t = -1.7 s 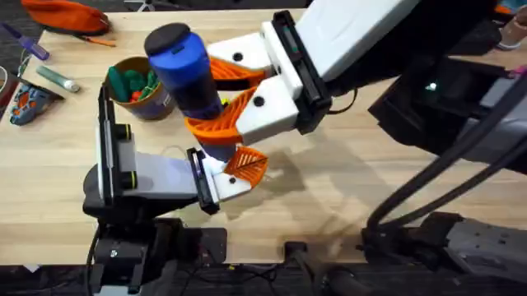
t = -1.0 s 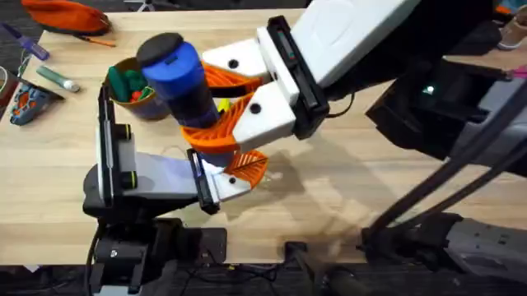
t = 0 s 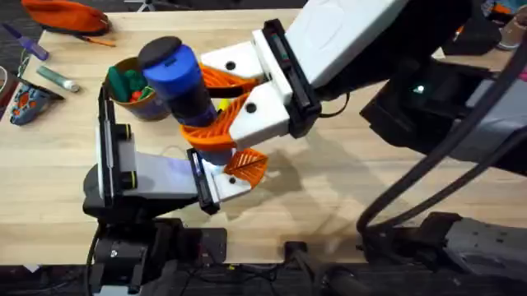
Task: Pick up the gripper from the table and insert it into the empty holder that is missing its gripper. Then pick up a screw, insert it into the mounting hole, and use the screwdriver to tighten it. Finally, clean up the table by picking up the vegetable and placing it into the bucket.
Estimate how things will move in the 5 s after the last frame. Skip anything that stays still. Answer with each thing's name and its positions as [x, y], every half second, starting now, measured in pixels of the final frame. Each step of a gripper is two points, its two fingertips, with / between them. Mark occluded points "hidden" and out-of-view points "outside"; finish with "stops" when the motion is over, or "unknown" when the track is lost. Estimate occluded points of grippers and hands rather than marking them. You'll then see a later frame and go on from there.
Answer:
blue electric screwdriver: [190, 105] [188, 88] [185, 70] [195, 54] [249, 47] [302, 55] [355, 68] [373, 91] [371, 108] stops
robot's right gripper: [177, 120]/[175, 111] [179, 115]/[177, 107] [177, 113]/[174, 106] [168, 63]/[166, 54] [221, 40]/[221, 36] outside [357, 59]/[358, 55] [357, 91]/[357, 88] [357, 115]/[357, 112] [357, 127]/[355, 97] [338, 90]/[351, 53]

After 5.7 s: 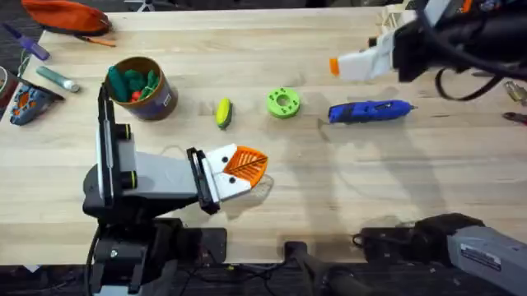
robot's left gripper: [269, 160]/[269, 160] [260, 138]/[279, 183] [255, 131]/[277, 173] [231, 123]/[264, 154] [203, 111]/[243, 129] [193, 85]/[232, 91] [202, 99]/[235, 101] [201, 102]/[236, 104] [210, 112]/[243, 113] [215, 113]/[247, 114] [230, 114]/[231, 114]
robot's right gripper: [336, 61]/[369, 45] [335, 72]/[367, 57] [337, 96]/[368, 84] [340, 115]/[371, 104] [339, 111]/[372, 111] [346, 87]/[368, 127] [341, 82]/[375, 90] [341, 88]/[376, 84] stops

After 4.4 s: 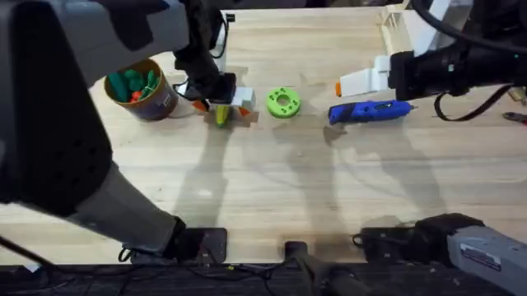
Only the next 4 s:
yellow and green toy corn: [224, 113] [224, 113] [220, 107] [192, 77] [128, 68] [126, 73] [133, 79] [138, 78] [139, 77]
robot's left gripper: [212, 110]/[245, 112] [224, 114]/[236, 115] [229, 117]/[229, 117] [201, 72]/[201, 72] [132, 56]/[132, 56] [132, 69]/[132, 69] [137, 74]/[137, 74] [117, 79]/[156, 70] [97, 67]/[144, 57]

